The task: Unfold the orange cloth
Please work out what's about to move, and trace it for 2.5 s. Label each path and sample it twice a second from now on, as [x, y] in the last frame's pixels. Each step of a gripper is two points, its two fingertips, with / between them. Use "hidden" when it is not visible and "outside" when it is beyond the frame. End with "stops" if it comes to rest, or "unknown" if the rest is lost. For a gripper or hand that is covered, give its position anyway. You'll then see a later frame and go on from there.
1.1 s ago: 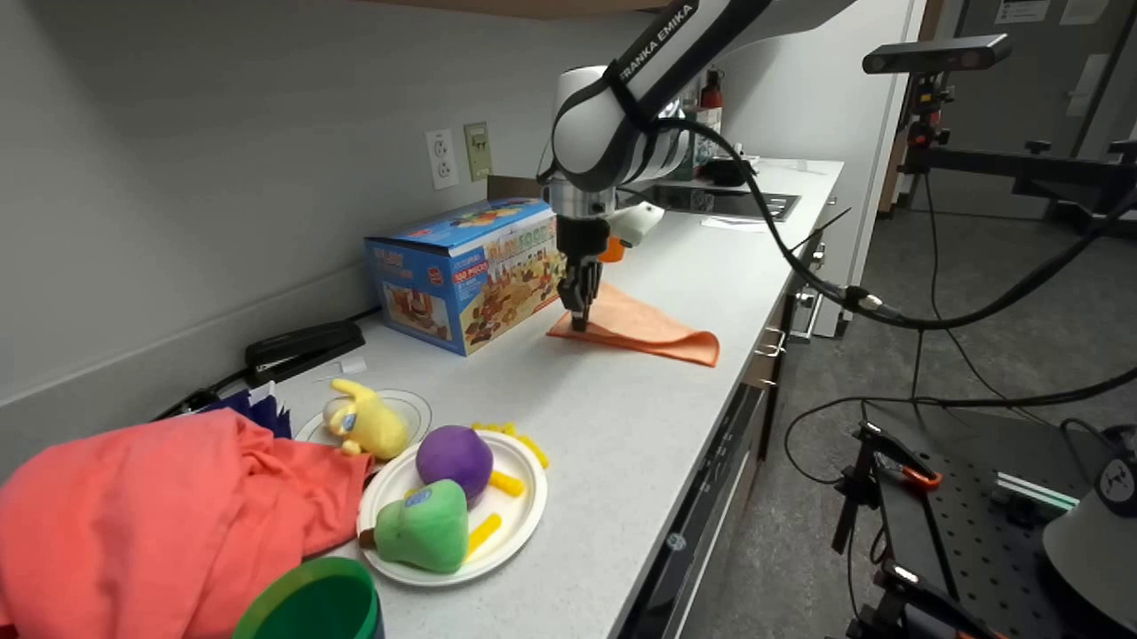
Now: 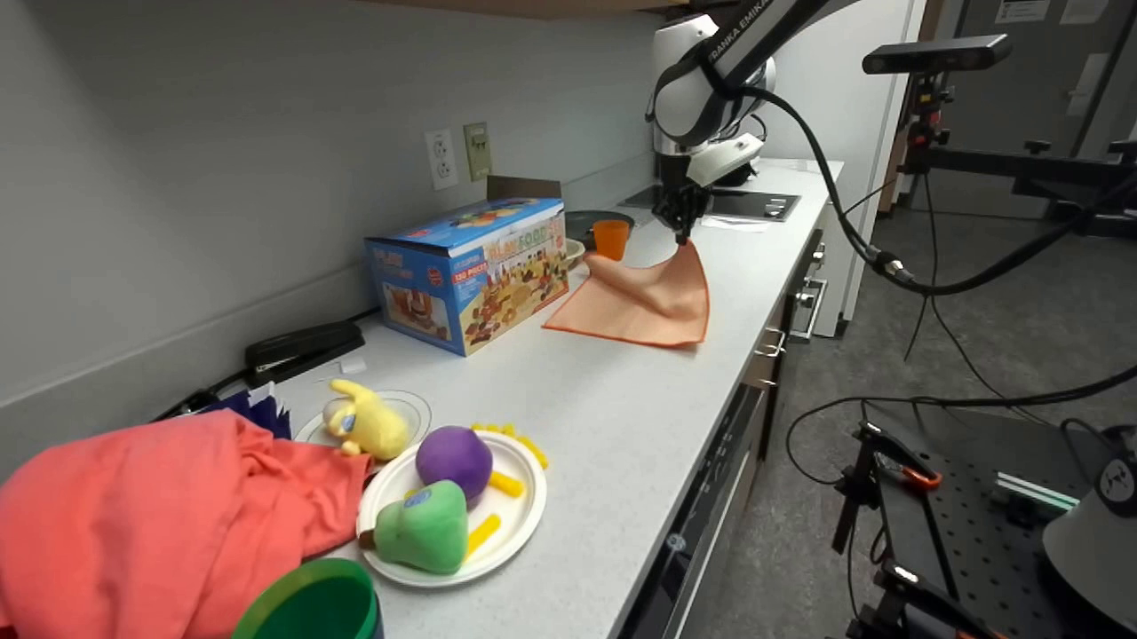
gripper: [684, 240]/[682, 241] [707, 247]/[695, 253] [711, 229]/[680, 246] [682, 188]/[645, 202] [663, 163]/[626, 170] [663, 165]/[626, 172]

